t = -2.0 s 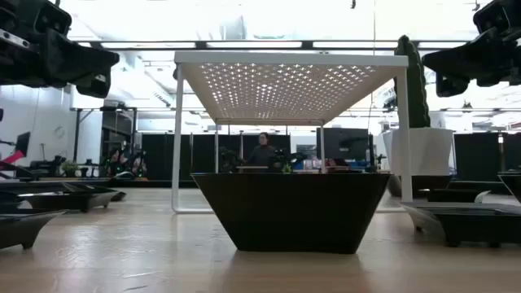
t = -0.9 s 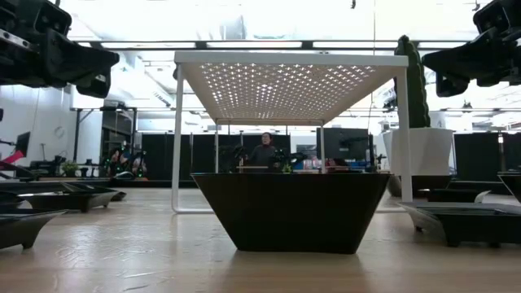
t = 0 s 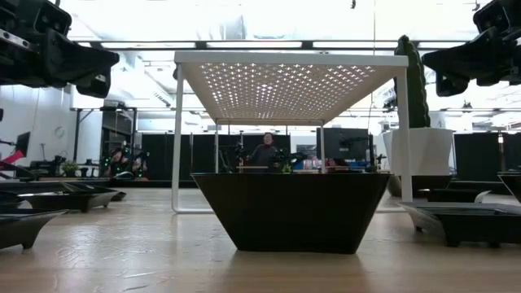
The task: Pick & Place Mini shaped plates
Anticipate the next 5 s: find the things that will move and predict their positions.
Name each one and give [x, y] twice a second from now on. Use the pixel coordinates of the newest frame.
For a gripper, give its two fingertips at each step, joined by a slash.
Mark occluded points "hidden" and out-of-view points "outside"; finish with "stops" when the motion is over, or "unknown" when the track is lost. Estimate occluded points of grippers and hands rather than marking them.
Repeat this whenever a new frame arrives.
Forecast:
robot's right gripper: [422, 61]/[422, 61] [421, 40]/[421, 41] [412, 61]/[412, 61] [412, 91]/[407, 97] [410, 125]/[406, 126] [409, 152]/[407, 150] [420, 170]/[418, 167] [423, 180]/[421, 176] [422, 180]/[421, 177] [421, 179]/[421, 179] [416, 172]/[416, 172]

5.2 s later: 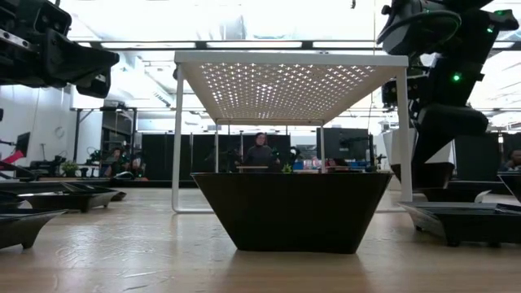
black hexagonal bowl: [422, 177] [422, 173] [422, 160] [395, 112] [354, 81] [332, 76] [316, 76] [309, 81] [308, 88] [308, 89] [305, 93]
robot's right gripper: [413, 165]/[413, 165] [414, 162]/[414, 162] [415, 149]/[415, 149] [389, 102]/[389, 101] [351, 63]/[351, 63] [328, 57]/[328, 57] [311, 70]/[311, 70] [310, 75]/[310, 75] [308, 81]/[308, 81] [308, 82]/[308, 81] [305, 86]/[304, 85]

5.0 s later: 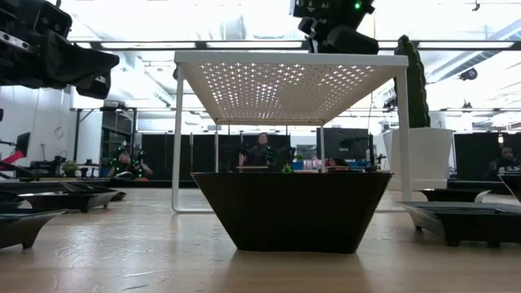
black hexagonal bowl: [518, 188] [518, 188] [518, 188] [518, 188] [518, 188] [518, 188] [518, 188] [518, 188] [519, 187] [519, 185] [502, 156]
robot's right gripper: [305, 86]/[304, 85] [306, 79]/[304, 76] [344, 58]/[342, 57] [413, 40]/[408, 42] [519, 53]/[511, 57] outside outside outside outside outside outside

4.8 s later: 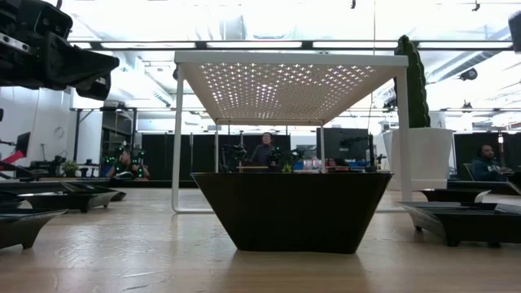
black hexagonal bowl: [519, 185] [474, 114] [428, 43] [390, 46] [351, 50] [316, 53] [298, 60] [298, 73] [303, 85] stops
robot's right gripper: outside [511, 58]/[510, 58] [442, 30]/[442, 30] [396, 29]/[396, 29] [364, 36]/[364, 36] [323, 46]/[323, 46] [302, 57]/[302, 57] [305, 68]/[305, 68] [310, 77]/[310, 76] [310, 77]/[309, 76] [308, 67]/[304, 64]

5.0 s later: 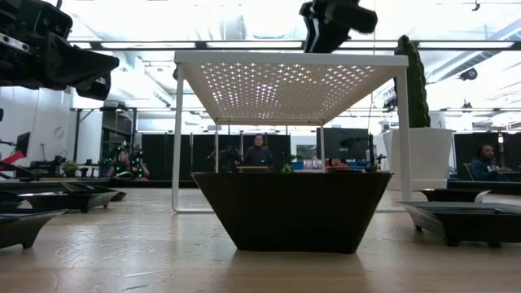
black hexagonal bowl: [293, 210] [293, 210] [293, 210] [293, 210] [293, 210] [294, 209] [294, 209] [295, 208] [295, 208] [291, 206] [268, 115]
robot's right gripper: [308, 67]/[304, 64] [312, 27]/[309, 27] outside [343, 27]/[323, 27] [372, 97]/[351, 94] [409, 188]/[373, 175] [399, 170]/[368, 158] [397, 158]/[367, 147] [391, 176]/[366, 166] [372, 187]/[368, 185] [349, 100]/[349, 100]

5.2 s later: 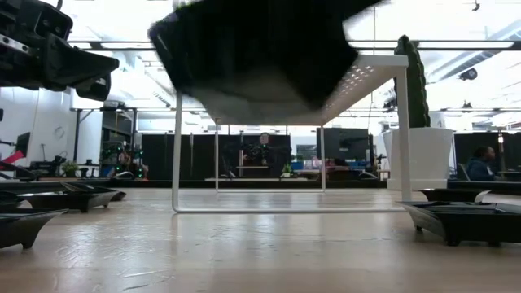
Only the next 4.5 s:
black hexagonal bowl: [255, 55] [275, 0] [295, 2] [307, 26] [302, 65] [298, 75] [302, 82] stops
robot's right gripper: [336, 10]/[336, 10] outside outside [311, 13]/[311, 13] [305, 59]/[305, 59] [303, 71]/[303, 71] [305, 74]/[305, 74] [306, 75]/[306, 75] [306, 61]/[302, 61] [305, 14]/[304, 16]

